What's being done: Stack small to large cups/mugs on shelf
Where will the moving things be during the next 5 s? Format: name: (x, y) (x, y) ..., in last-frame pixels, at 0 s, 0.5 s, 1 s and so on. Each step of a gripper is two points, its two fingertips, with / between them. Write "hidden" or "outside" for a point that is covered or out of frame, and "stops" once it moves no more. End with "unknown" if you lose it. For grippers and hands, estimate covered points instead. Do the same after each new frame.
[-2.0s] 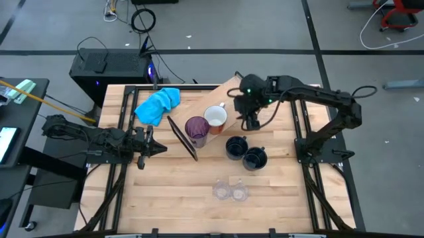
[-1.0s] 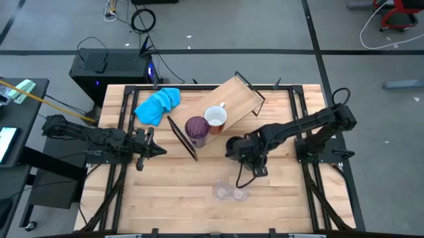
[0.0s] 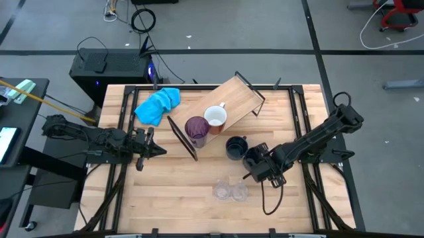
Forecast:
dark blue mug: (255, 159) (255, 159) (258, 155) (260, 143) (253, 123) (242, 99) (233, 92) (231, 97) (231, 99) (231, 99) (234, 100)
robot's right gripper: (267, 172)/(261, 162) (263, 169)/(260, 164) (265, 166)/(264, 165) (266, 156)/(266, 155) (258, 132)/(257, 131) (252, 104)/(251, 102) (239, 97)/(239, 96) (237, 103)/(236, 102) (238, 104)/(237, 102) stops

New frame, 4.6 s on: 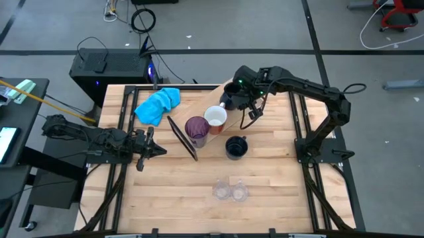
robot's right gripper: (238, 104)/(238, 103) (242, 105)/(241, 103) (242, 106)/(241, 102) (242, 103)/(241, 98) (256, 87)/(256, 82) (249, 90)/(248, 86) (241, 90)/(241, 86) (248, 94)/(248, 89) (243, 96)/(242, 91) (240, 93)/(240, 88) (246, 99)/(245, 94)

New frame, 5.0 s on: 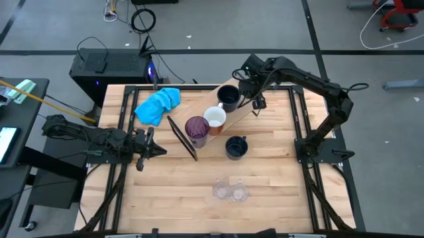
robot's left gripper: (167, 152)/(167, 153) (167, 152)/(167, 153) (167, 152)/(167, 153) (167, 151)/(166, 153) (167, 152)/(167, 153) (167, 152)/(167, 153) (167, 152)/(167, 153) (167, 151)/(166, 152) (166, 140)/(166, 140) stops
robot's right gripper: (246, 99)/(245, 94) (240, 91)/(239, 87) (240, 95)/(239, 90) (237, 93)/(236, 88) (235, 96)/(234, 91) (239, 96)/(238, 91) (242, 112)/(240, 108) (237, 110)/(236, 105) (239, 115)/(237, 110) (238, 115)/(236, 111) (233, 113)/(234, 110)

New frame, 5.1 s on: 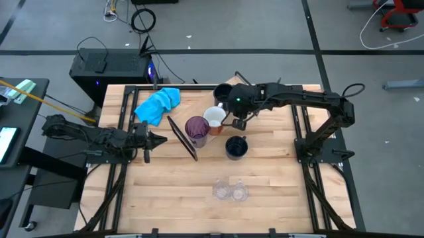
robot's right gripper: (232, 112)/(233, 109) (231, 110)/(232, 108) (228, 108)/(229, 106) (231, 108)/(232, 107) (230, 108)/(231, 107) (229, 107)/(230, 106) (229, 105)/(230, 104) (229, 104)/(229, 103) (231, 106)/(232, 105) (242, 123)/(242, 122) (239, 153)/(240, 150)

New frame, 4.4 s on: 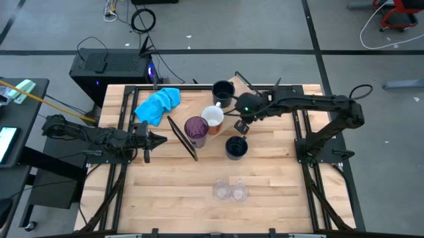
dark blue mug: (237, 147) (237, 147) (237, 147) (237, 147) (237, 147) (238, 149) (241, 147) (244, 144) (248, 141) (245, 125) (241, 113)
robot's right gripper: (240, 117)/(241, 116) (239, 149)/(240, 147) (234, 151)/(237, 144) (232, 156)/(234, 148) (234, 160)/(234, 152) (239, 163)/(239, 156) (239, 159)/(239, 157) (244, 156)/(244, 155) (251, 147)/(251, 147) (251, 130)/(251, 129) (244, 117)/(244, 116)

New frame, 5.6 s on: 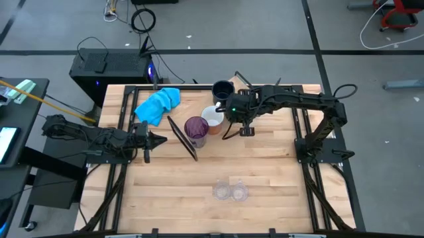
robot's right gripper: (238, 117)/(238, 116) (237, 117)/(237, 116) (236, 120)/(236, 115) (234, 119)/(234, 114) (234, 118)/(234, 112) (233, 120)/(232, 110) (244, 122)/(243, 112) (251, 125)/(252, 115) (246, 122)/(247, 113) (248, 125)/(249, 115) (235, 159)/(235, 149)

